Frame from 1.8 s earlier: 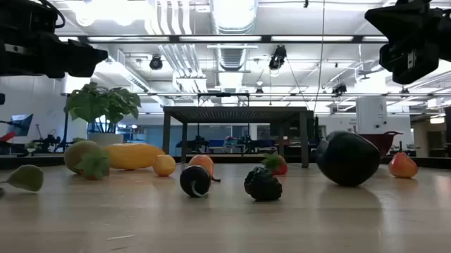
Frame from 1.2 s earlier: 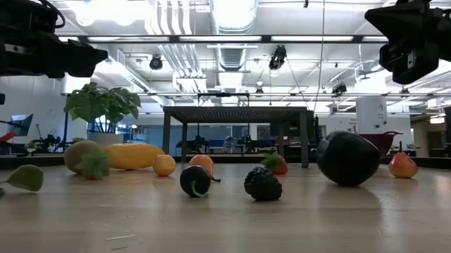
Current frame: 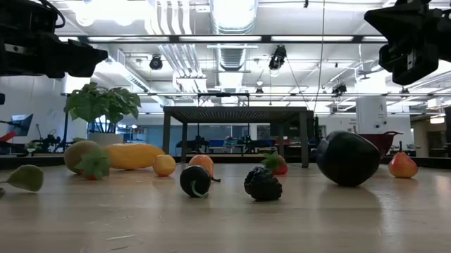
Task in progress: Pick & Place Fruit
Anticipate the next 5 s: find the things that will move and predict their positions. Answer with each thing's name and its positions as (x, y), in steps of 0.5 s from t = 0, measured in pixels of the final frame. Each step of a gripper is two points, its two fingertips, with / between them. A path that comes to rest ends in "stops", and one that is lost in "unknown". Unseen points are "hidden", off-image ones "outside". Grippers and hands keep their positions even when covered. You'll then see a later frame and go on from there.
robot's right gripper: (366, 16)/(366, 16) (345, 56)/(345, 56) (394, 6)/(394, 6) (351, 34)/(351, 34) (343, 26)/(344, 27) (352, 67)/(360, 69) (349, 105)/(356, 105) (351, 115)/(358, 115) (350, 128)/(356, 128) (342, 137)/(346, 137) (343, 143)/(346, 143)

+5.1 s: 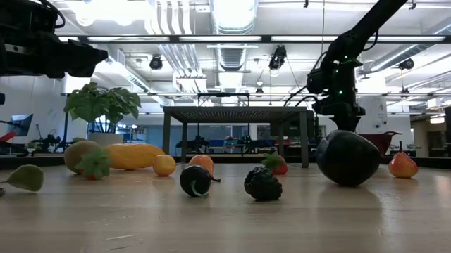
dark red colander: (364, 148) (347, 147) (348, 140) (338, 106) (320, 84) (300, 74) (282, 72) (269, 78) (273, 86) stops
robot's right gripper: (344, 143)/(346, 143) (348, 143)/(348, 143) (353, 135)/(353, 135) (344, 95)/(344, 95) (328, 80)/(328, 80) (308, 68)/(308, 69) (288, 71)/(288, 71) (281, 81)/(281, 81) (285, 88)/(285, 88) stops

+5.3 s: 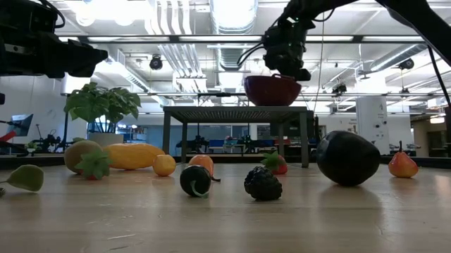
robot's left gripper: (105, 63)/(98, 62) (105, 63)/(98, 62) (105, 63)/(98, 62) (105, 63)/(98, 62) (105, 63)/(98, 62) (105, 62)/(98, 63) (104, 61)/(97, 59) (106, 38)/(100, 32) outside (110, 4)/outside outside
robot's right gripper: (284, 93)/(284, 93) (281, 92)/(283, 94) (278, 68)/(281, 71) (295, 34)/(297, 36) (320, 14)/(320, 15) (336, 24)/(336, 24) (344, 31)/(344, 32) (363, 47)/(363, 47) (367, 46)/(367, 46) stops

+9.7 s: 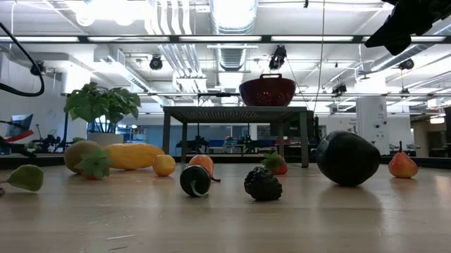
knife with grey handle: hidden (1, 110) (53, 97) (124, 85) (171, 68) (194, 75) (199, 90) (198, 99) (196, 104) stops
robot's left gripper: outside outside (50, 93)/(56, 91) (136, 82)/(139, 80) (176, 62)/(179, 60) (194, 73)/(197, 72) (196, 88)/(200, 87) (193, 96)/(197, 95) (193, 106)/(197, 105) (199, 107)/(204, 106) (196, 105)/(204, 102)

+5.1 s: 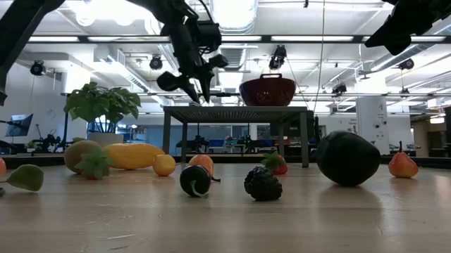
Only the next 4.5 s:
robot's left gripper: (196, 101)/(204, 98) (193, 69)/(199, 65) (202, 9)/(204, 3) (158, 13)/(158, 7) (142, 41)/(142, 37) (132, 58)/(131, 54) (127, 66)/(127, 62) stops
robot's right gripper: (366, 46)/(366, 46) (366, 46)/(366, 46) (366, 46)/(366, 46) (366, 46)/(366, 46) (366, 46)/(366, 46) (366, 46)/(366, 46) (366, 46)/(366, 46) (352, 45)/(352, 46) (371, 67)/(371, 67) (397, 69)/(395, 77)

